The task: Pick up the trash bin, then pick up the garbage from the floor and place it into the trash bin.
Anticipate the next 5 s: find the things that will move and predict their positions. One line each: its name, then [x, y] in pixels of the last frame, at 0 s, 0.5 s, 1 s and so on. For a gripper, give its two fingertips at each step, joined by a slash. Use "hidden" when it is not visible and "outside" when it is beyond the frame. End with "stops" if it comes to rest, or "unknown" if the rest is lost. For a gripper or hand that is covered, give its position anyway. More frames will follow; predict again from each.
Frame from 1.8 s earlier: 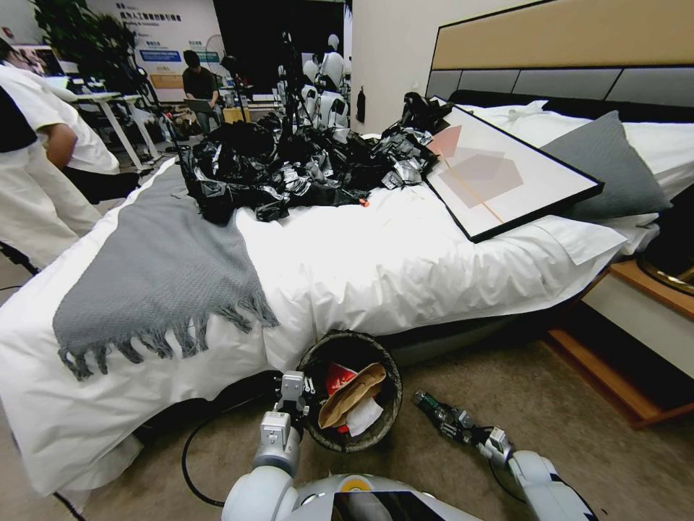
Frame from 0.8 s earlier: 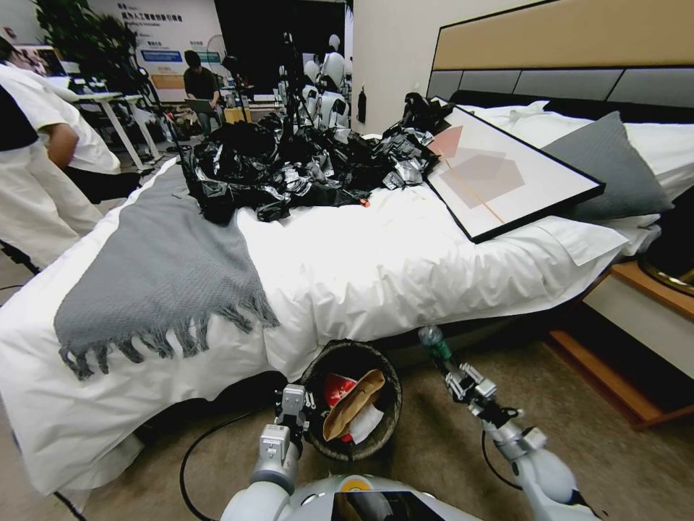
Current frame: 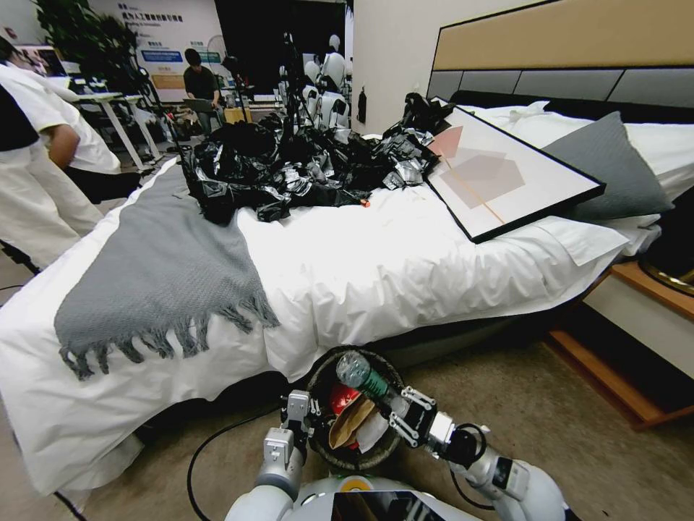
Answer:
plastic bottle with green label: [369, 381] [367, 388] [365, 395] [361, 415] [359, 433] stops
brown paper bag: [355, 416] [358, 415] [362, 414] [365, 412] stops
robot's right gripper: [373, 383]/[367, 394] [370, 389]/[364, 399] [377, 378]/[363, 400] [386, 370]/[362, 409] [392, 349]/[361, 391] [461, 321]/[415, 337] [472, 336]/[427, 346] [472, 334]/[428, 344] stops

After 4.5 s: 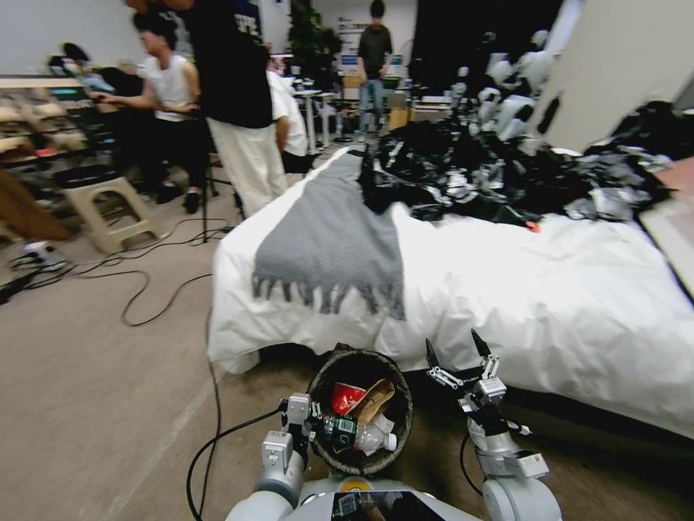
trash bin with black liner: [359, 411] [361, 412] [362, 412] [362, 411] [361, 410] [361, 408] [361, 406] [348, 393] [321, 374] [305, 371] [301, 373]
plastic bottle with green label: [357, 434] [358, 435] [359, 435] [359, 434] [359, 433] [359, 431] [359, 429] [347, 415] [323, 394] [309, 387] [306, 385]
brown paper bag: [365, 409] [368, 410] [368, 410] [368, 409] [368, 407] [367, 404] [367, 402] [355, 390] [331, 374] [316, 371] [313, 372]
red paper cup: [348, 398] [349, 399] [349, 399] [349, 398] [349, 398] [349, 396] [349, 393] [338, 383] [315, 371] [301, 371] [299, 374]
white tissue: [376, 432] [377, 433] [378, 433] [378, 432] [378, 429] [378, 427] [378, 425] [367, 411] [343, 391] [329, 385] [326, 384]
robot's left gripper: [316, 388]/[316, 388] [317, 388]/[318, 388] [318, 388]/[318, 388] [318, 387]/[318, 387] [318, 387]/[318, 387] [318, 386]/[318, 386] [318, 383]/[318, 383] [308, 371]/[308, 371] [277, 362]/[277, 362] [268, 380]/[268, 379] [268, 389]/[268, 389]

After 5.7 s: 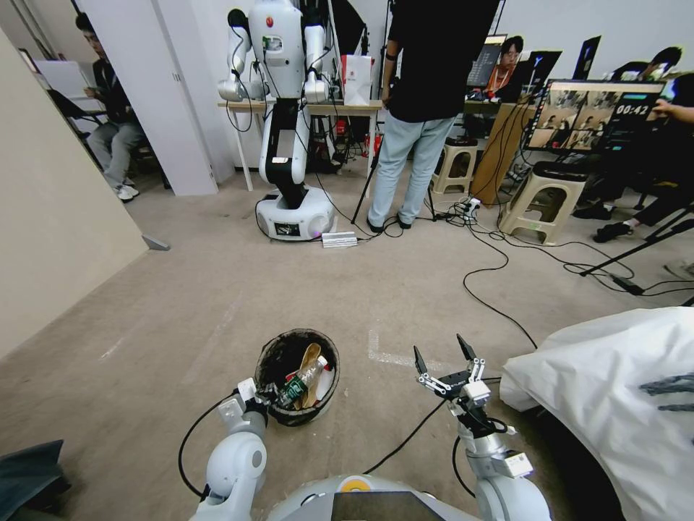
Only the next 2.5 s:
plastic bottle with green label: [301, 382] [308, 371] [315, 377] stops
robot's left gripper: [268, 392]/[279, 387] [261, 391]/[287, 379] [256, 369]/[288, 357] [247, 341]/[287, 338] [257, 339]/[299, 343] [257, 342]/[299, 345]

